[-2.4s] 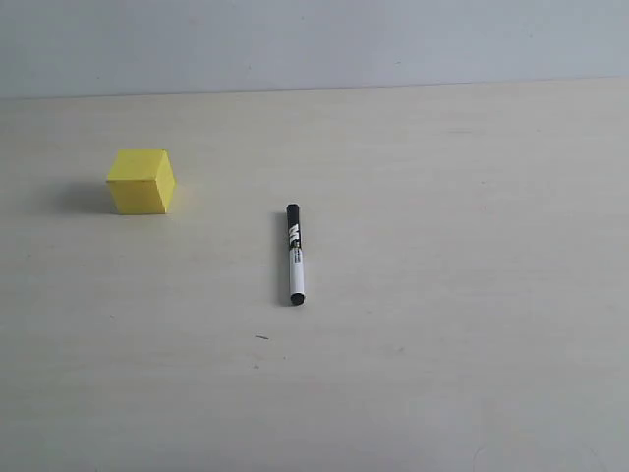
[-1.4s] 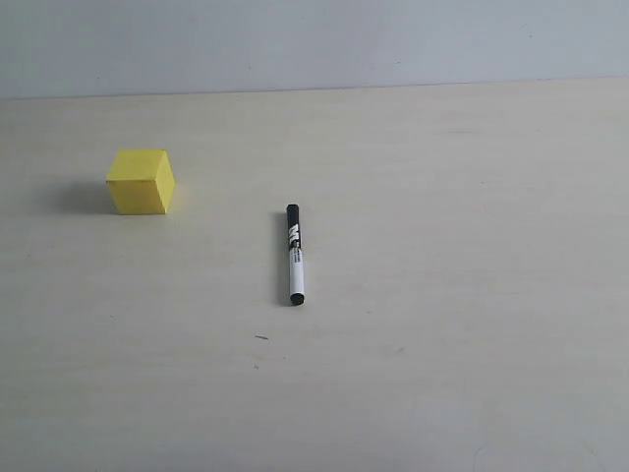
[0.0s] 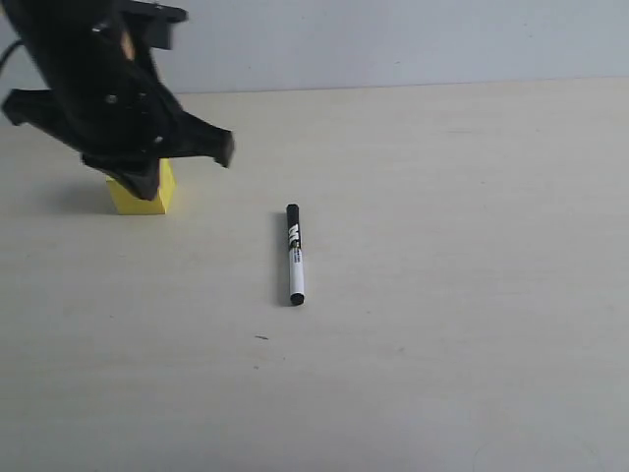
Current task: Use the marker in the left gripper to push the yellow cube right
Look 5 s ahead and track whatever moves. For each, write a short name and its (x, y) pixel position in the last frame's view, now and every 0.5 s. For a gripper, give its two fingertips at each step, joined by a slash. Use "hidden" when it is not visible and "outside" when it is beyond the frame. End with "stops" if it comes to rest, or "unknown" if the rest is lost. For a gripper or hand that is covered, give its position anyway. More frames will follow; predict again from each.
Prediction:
black and white marker: (295, 254) (295, 254) (295, 254) (295, 254) (294, 254) (266, 235) (137, 142) hidden (15, 150) (6, 172) (14, 179)
robot's left gripper: (142, 190)/(143, 190) (256, 226)/(308, 235) (278, 241)/(317, 245) (276, 256)/(313, 259) (275, 262)/(312, 265) (282, 270)/(299, 272) (159, 116)/(181, 124) outside outside outside outside

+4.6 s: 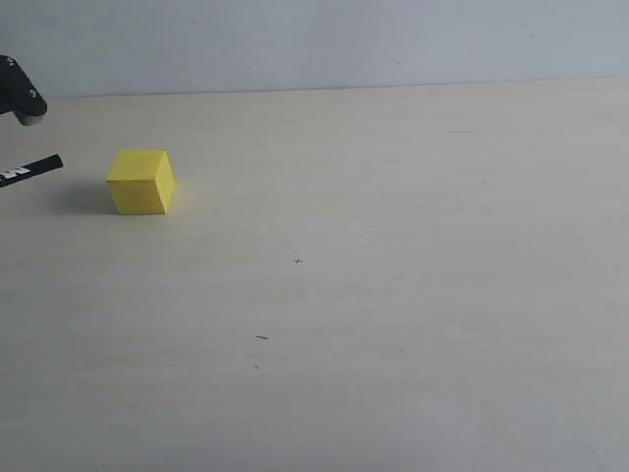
black and white marker: (4, 178) (16, 179) (28, 181) (40, 182) (81, 183) (64, 173) (109, 168) (180, 183) (191, 175) (199, 167) (192, 174)
yellow cube: (141, 182) (141, 182) (141, 182) (141, 182) (170, 180) (189, 179) (240, 176) (281, 174) (291, 174) (294, 174) (303, 174)
robot's left gripper: outside outside (19, 177)/(17, 191) (24, 179)/(21, 193) (31, 186)/(28, 200) (39, 164)/(38, 178) (150, 179)/(149, 193) (139, 180)/(139, 194) (164, 182)/(163, 196) (184, 161)/(184, 175) (192, 161)/(193, 175)

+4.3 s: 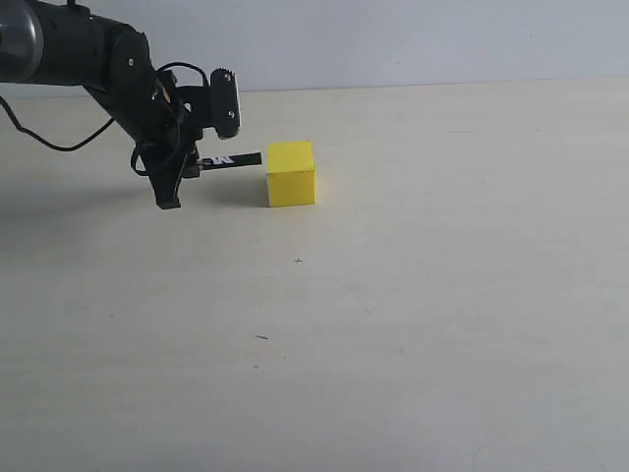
black and white marker: (202, 164) (195, 171) (187, 178) (180, 185) (201, 183) (210, 176) (210, 167) (210, 158) hidden hidden (302, 176)
yellow cube: (291, 174) (299, 174) (308, 173) (316, 173) (329, 171) (334, 170) (334, 170) (334, 170) (377, 172) (420, 174) (420, 174)
robot's left gripper: (191, 164)/(192, 178) (202, 162)/(201, 177) (200, 165)/(200, 179) (172, 184)/(172, 198) (234, 173)/(234, 187) (158, 173)/(159, 188) (84, 133)/(87, 148) (207, 154)/(206, 169) (249, 166)/(248, 181) (337, 157)/(337, 173) (290, 171)/(291, 187)

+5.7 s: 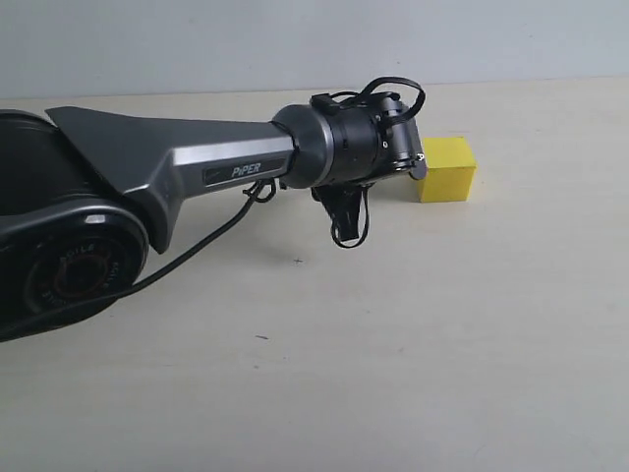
black and white marker: hidden (343, 187) (290, 207) (274, 235) (258, 263) (265, 256) (272, 249) stops
robot's left gripper: (319, 171)/(322, 186) (326, 183)/(332, 197) (277, 207)/(288, 221) (271, 216)/(291, 221) (248, 282)/(270, 281) (273, 175)/(297, 173) (284, 227)/(305, 226) (272, 258)/(290, 256) (270, 259)/(287, 257) (264, 259)/(292, 257) (261, 258)/(298, 256)

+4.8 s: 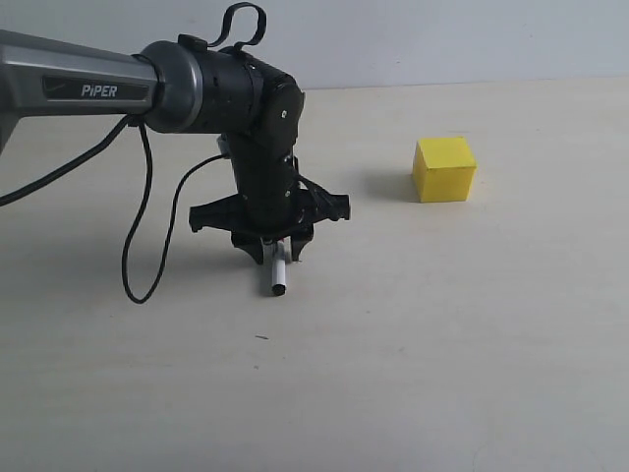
robot's left gripper: (260, 260)/(296, 257) (259, 258)/(296, 260) (266, 213)/(301, 220) (300, 153)/(301, 153) (66, 119)/(67, 120) (32, 156)/(33, 156) outside outside outside outside outside

